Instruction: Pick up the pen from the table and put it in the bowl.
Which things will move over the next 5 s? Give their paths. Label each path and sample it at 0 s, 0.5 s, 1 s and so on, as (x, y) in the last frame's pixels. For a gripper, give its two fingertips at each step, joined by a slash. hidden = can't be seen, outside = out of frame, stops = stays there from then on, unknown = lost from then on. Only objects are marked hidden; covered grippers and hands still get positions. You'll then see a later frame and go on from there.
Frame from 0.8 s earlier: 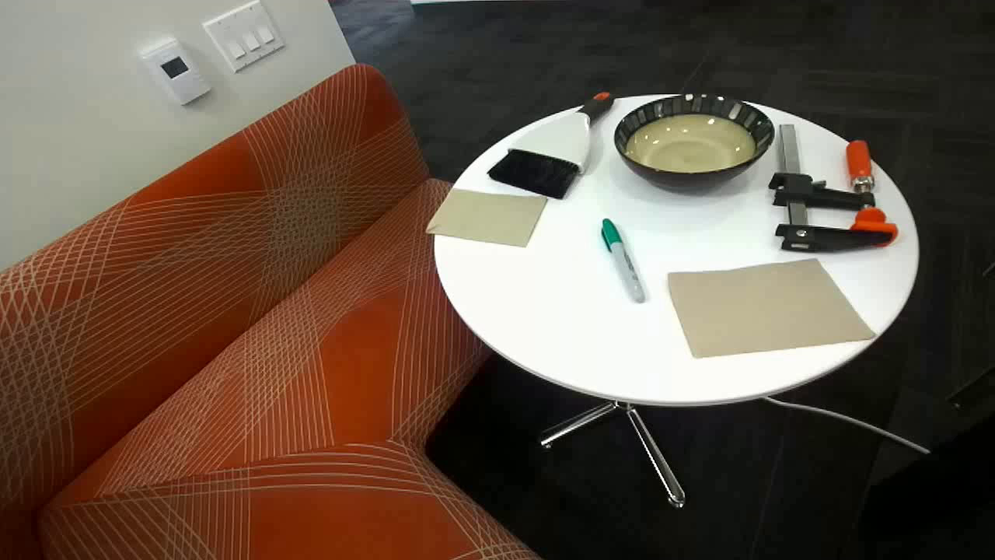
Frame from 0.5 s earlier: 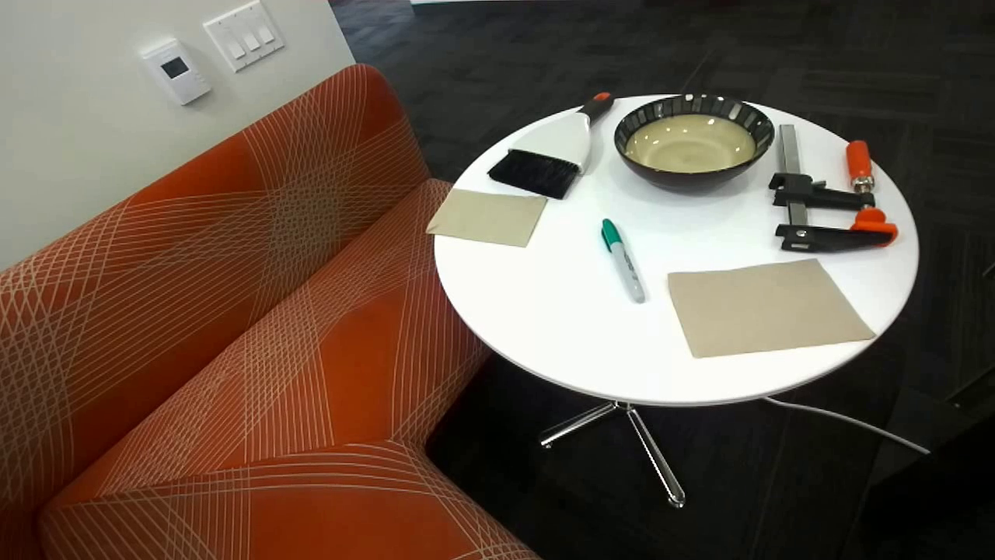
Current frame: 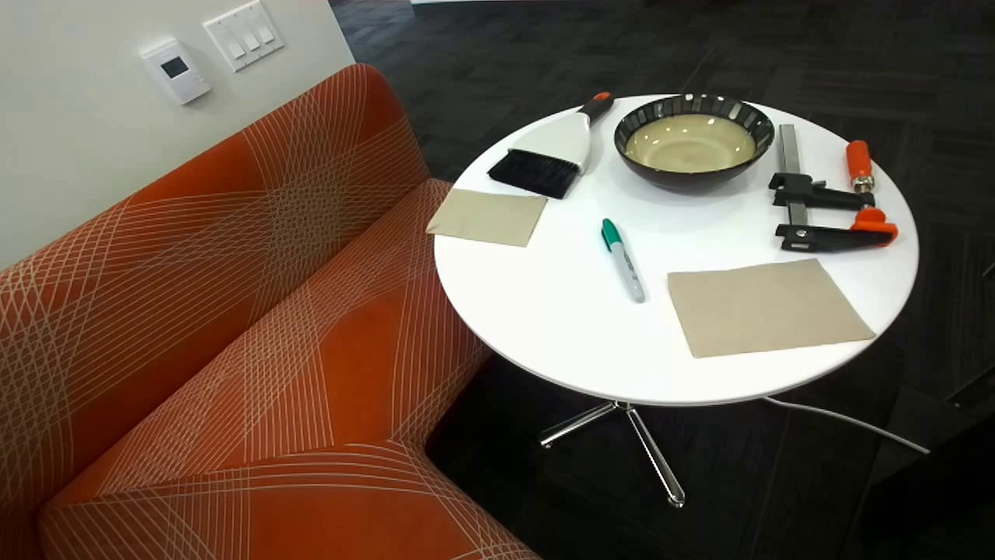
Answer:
gripper: outside outside outside outside outside outside/(815, 6) (806, 42)/(711, 77) (732, 128)/(646, 161) (687, 181)/(612, 211) (667, 213)/(596, 241) (661, 225)/(593, 251)

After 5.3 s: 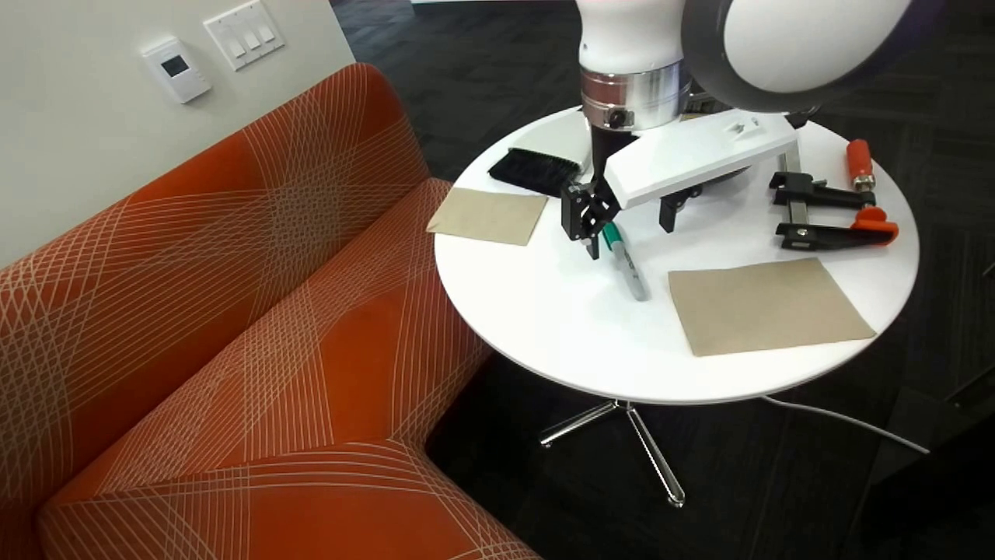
green-capped marker pen: (623, 260) (625, 256) (626, 253) (628, 234) (645, 148) (682, 100) (686, 89) (679, 86) (678, 106) (680, 133) (681, 152)
gripper: (663, 229)/(596, 254) (657, 239)/(604, 260) (636, 251)/(620, 257) (632, 242)/(618, 248) (650, 135)/(634, 140) (687, 80)/(670, 85) (689, 85)/(672, 89) (683, 81)/(666, 84) (684, 105)/(668, 108) (700, 101)/(644, 111) (705, 97)/(634, 110)

